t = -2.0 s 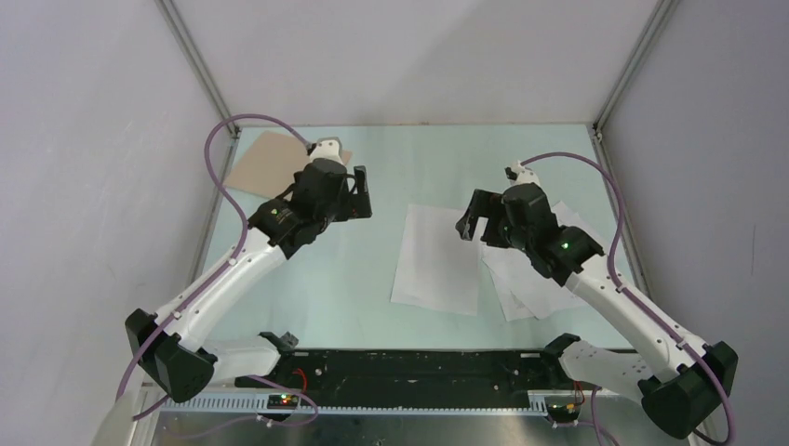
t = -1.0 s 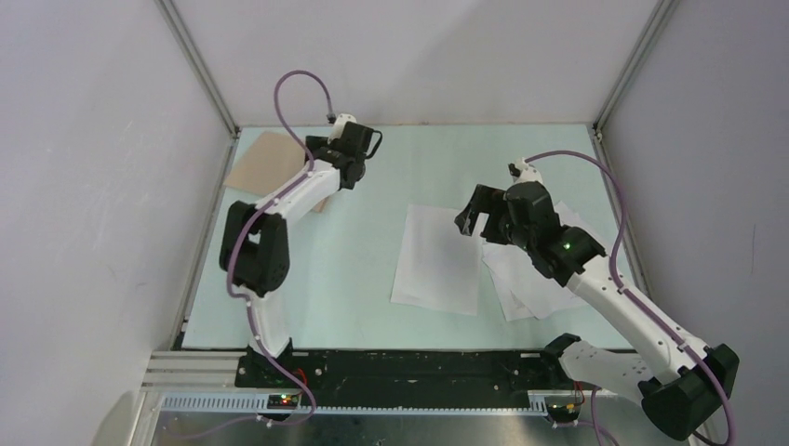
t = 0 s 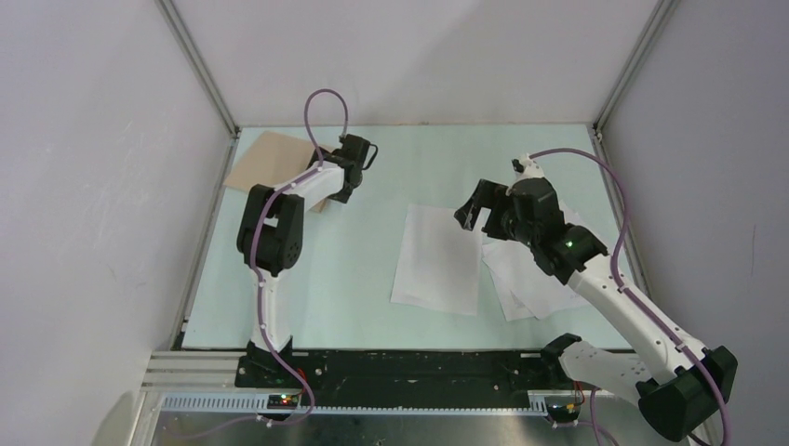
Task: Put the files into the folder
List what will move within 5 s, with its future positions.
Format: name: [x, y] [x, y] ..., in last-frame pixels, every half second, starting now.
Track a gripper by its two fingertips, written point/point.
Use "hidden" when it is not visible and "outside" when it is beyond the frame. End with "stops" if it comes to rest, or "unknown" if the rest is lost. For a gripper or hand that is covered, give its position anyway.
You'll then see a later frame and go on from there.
brown folder with metal clip: [291, 170] [291, 170] [291, 170] [291, 170] [291, 170] [291, 170] [291, 170] [328, 170] [350, 182] [355, 194] [349, 203]
robot's left gripper: [301, 182]/[327, 195] [292, 181]/[322, 190] [262, 169]/[296, 162] [257, 184]/[292, 170] [258, 184]/[294, 167] [259, 184]/[295, 168] [259, 184]/[295, 168] [265, 189]/[299, 170] [272, 171]/[298, 142] [281, 167]/[305, 138] [279, 211]/[297, 194]
robot's right gripper: [457, 213]/[488, 220] [439, 204]/[468, 211] [345, 191]/[365, 201] [313, 188]/[325, 199] [317, 192]/[328, 204] [315, 191]/[324, 202] [313, 190]/[318, 198] [346, 202]/[346, 202] [353, 209]/[353, 209] [348, 227]/[348, 227] [345, 244]/[360, 228]

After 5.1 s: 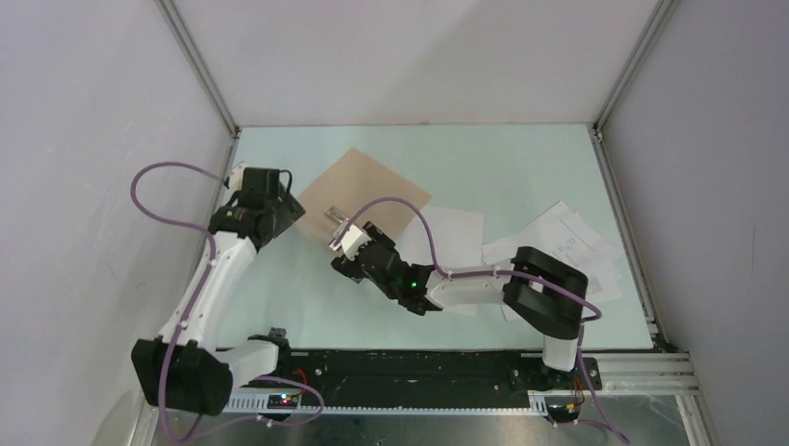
brown folder with metal clip: [346, 206] [340, 219] [334, 230] [333, 234] [333, 234] [333, 234] [327, 224] stops
robot's left gripper: [272, 231]/[295, 212] [245, 264]/[274, 236] [243, 226]/[267, 196] [300, 206]/[316, 191] [328, 218]/[340, 209] [336, 221]/[340, 218] [331, 215]/[333, 214] [316, 214]/[344, 206] [362, 275]/[391, 263] [386, 292]/[408, 278] [389, 302]/[411, 287]
robot's right gripper: [347, 255]/[367, 233] [352, 269]/[375, 242] [353, 248]/[373, 237] [376, 260]/[386, 257] [423, 232]/[434, 232] [449, 238]/[460, 239] [456, 243]/[469, 245] [457, 266]/[481, 271] [456, 282]/[477, 288] [457, 284]/[475, 289] [453, 280]/[470, 286]

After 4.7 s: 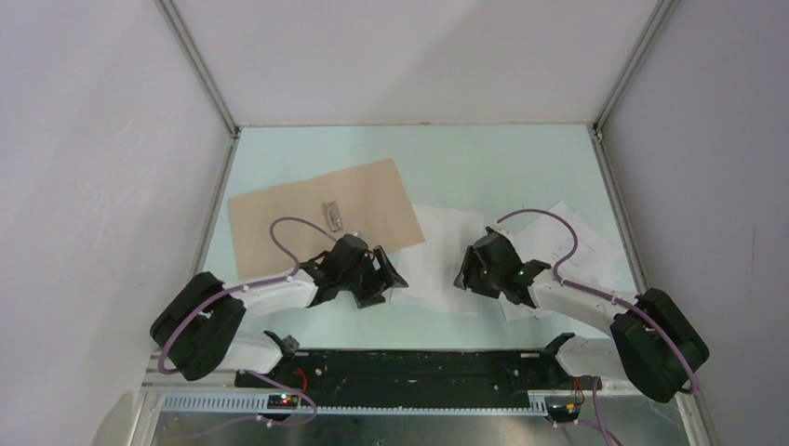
blank white paper sheet: [439, 260] [439, 260] [439, 260] [441, 260] [440, 259] [444, 254] [448, 253] [444, 269] [437, 282] stops
robot's left gripper: [385, 299]/[406, 284] [391, 301]/[410, 286] [395, 292]/[407, 281] [401, 290]/[406, 285] [397, 297]/[404, 292] [417, 272]/[417, 272] [436, 237]/[436, 237] [428, 271]/[428, 271] [411, 286]/[411, 286] stops
robot's right gripper: [455, 282]/[473, 287] [452, 279]/[468, 284] [452, 279]/[468, 284] [457, 281]/[475, 286] [465, 277]/[483, 284] [477, 270]/[498, 285] [477, 263]/[488, 286] [466, 275]/[472, 298] [462, 281]/[469, 303] [458, 292]/[468, 317] [442, 292]/[452, 319]

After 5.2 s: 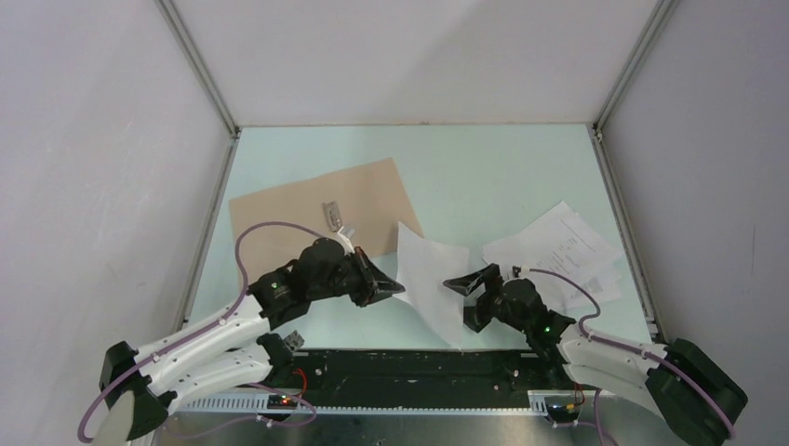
brown folder with metal clip: [324, 223] [324, 223] [324, 223] [324, 223] [324, 223] [337, 226] [376, 244] [403, 259] stops
blank white paper sheet: [434, 282] [426, 288] [428, 280] [448, 229] [466, 229] [473, 223] [470, 216] [447, 218] [409, 223] [408, 242] [407, 222]
robot's left gripper: [403, 288]/[403, 288] [392, 305]/[392, 305] [367, 307]/[389, 293] [326, 219]/[341, 208] [319, 212]/[329, 206] [331, 215]/[334, 214] [390, 238]/[392, 238] [392, 245]/[410, 238] [330, 251]/[350, 235] [306, 273]/[327, 254] [303, 279]/[323, 260]
robot's right gripper: [445, 283]/[451, 308] [450, 279]/[453, 293] [450, 275]/[450, 275] [464, 222]/[464, 222] [477, 220]/[477, 220] [481, 215]/[481, 215] [476, 203]/[476, 203] [458, 199]/[458, 199] [418, 207]/[418, 207] [424, 233]/[424, 233] [423, 216]/[423, 216]

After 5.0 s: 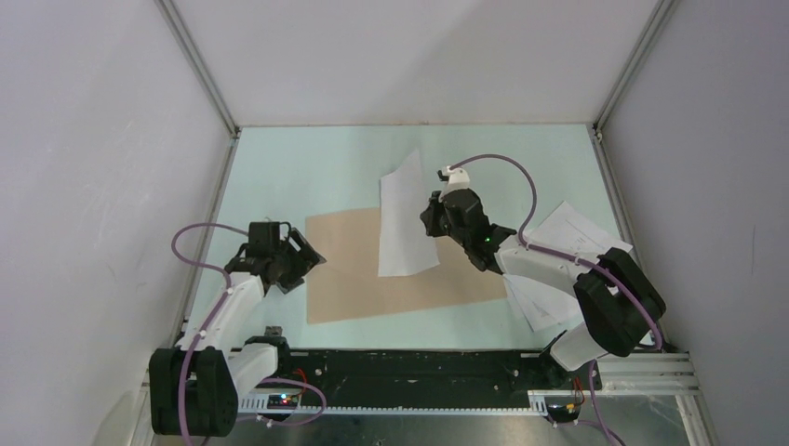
blank white paper sheet: [407, 221] [398, 231] [388, 239] [385, 245] [378, 249] [372, 250] [370, 249] [365, 255] stops
robot's right gripper: [422, 215]/[422, 215] [414, 229]/[414, 229] [407, 231]/[407, 231] [407, 238]/[407, 238] [401, 247]/[401, 247] [394, 246]/[394, 246] [397, 239]/[397, 239] [389, 252]/[389, 252] stops

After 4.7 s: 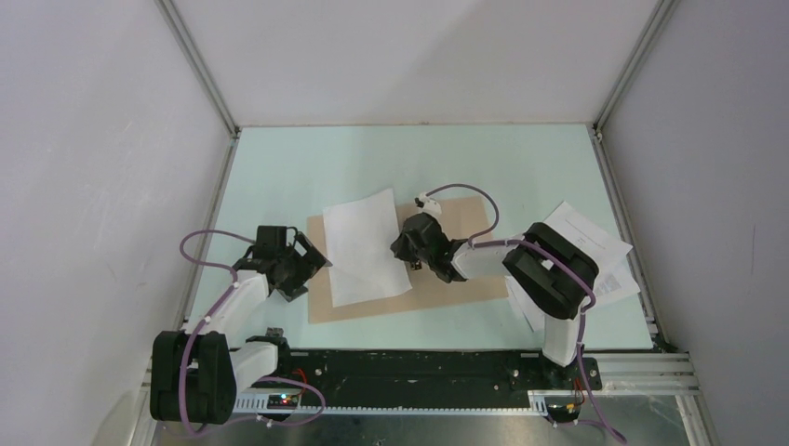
blank white paper sheet: [366, 250] [360, 251] [358, 253] [354, 256] [351, 259] [350, 261] stops
robot's left gripper: [307, 289]/[330, 264] [307, 289]/[330, 264] [307, 289]/[330, 264] [307, 289]/[330, 264] [307, 289]/[330, 264] [307, 288]/[330, 264] [307, 288]/[330, 264] [307, 288]/[330, 264] [307, 288]/[330, 264] [324, 236]/[353, 218] [379, 237]/[398, 231]
robot's right gripper: [393, 246]/[393, 246] [387, 247]/[387, 247] [384, 248]/[384, 248] [380, 253]/[380, 253] [378, 256]/[378, 256] [376, 258]/[376, 258] [375, 261]/[375, 261] [375, 262]/[375, 262] [369, 264]/[380, 265] [411, 234]/[426, 238] [420, 261]/[426, 261]

